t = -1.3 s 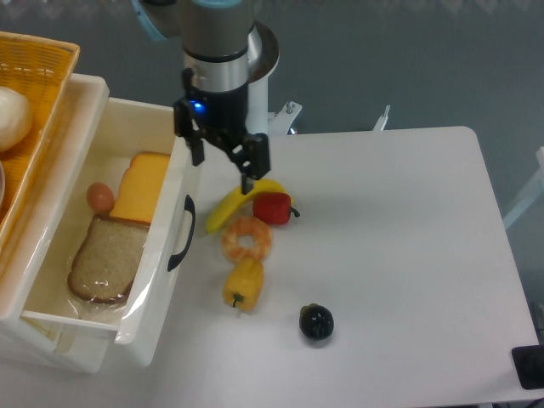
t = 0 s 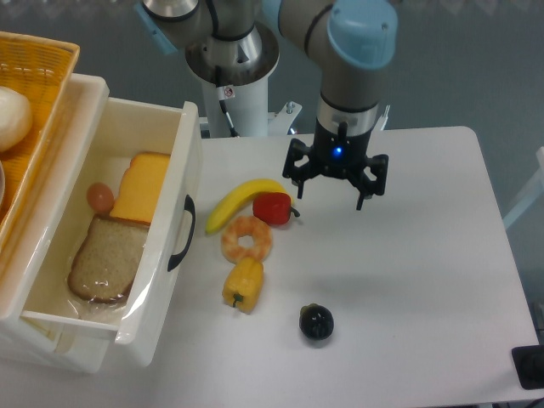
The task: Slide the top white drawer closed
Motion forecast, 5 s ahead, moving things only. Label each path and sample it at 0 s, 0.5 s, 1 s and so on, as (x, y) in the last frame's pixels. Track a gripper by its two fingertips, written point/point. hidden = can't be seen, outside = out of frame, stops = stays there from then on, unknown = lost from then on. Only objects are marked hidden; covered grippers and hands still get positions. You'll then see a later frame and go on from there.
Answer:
white drawer with black handle: (117, 229) (117, 229) (117, 229) (117, 229) (117, 229) (117, 229) (117, 229) (114, 228) (105, 226) (91, 223) (77, 221)
brown bread slice: (106, 260) (106, 260) (106, 260) (106, 260) (106, 260) (106, 260) (106, 260) (103, 259) (94, 257) (77, 254) hidden
orange cheese slice: (143, 188) (143, 188) (143, 188) (143, 188) (143, 188) (143, 188) (143, 188) (139, 186) (129, 184) (113, 181) hidden
brown egg: (100, 197) (100, 197) (100, 197) (100, 197) (100, 197) (100, 197) (100, 197) (97, 196) (88, 195) (73, 192) hidden
gripper: (359, 207)/(304, 198) (363, 221)/(312, 216) (339, 244)/(290, 244) (307, 266)/(258, 261) (275, 276)/(227, 268) (263, 277)/(215, 268) (252, 275)/(204, 265) (244, 275)/(196, 263) (237, 269)/(189, 257) (220, 269)/(172, 254) (202, 271)/(154, 254)

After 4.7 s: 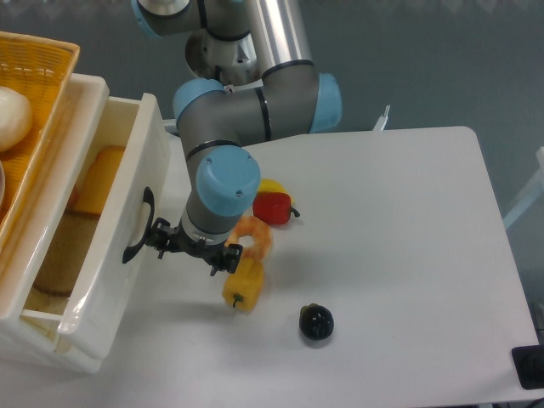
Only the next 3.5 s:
white drawer with black handle: (83, 222) (71, 220) (60, 218) (57, 217) stops
gripper: (211, 270)/(163, 254) (197, 271)/(149, 252) (184, 271)/(137, 249) (182, 273)/(135, 251) (179, 273)/(133, 250) (178, 273)/(132, 250) (178, 272)/(132, 250) (214, 281)/(164, 261)

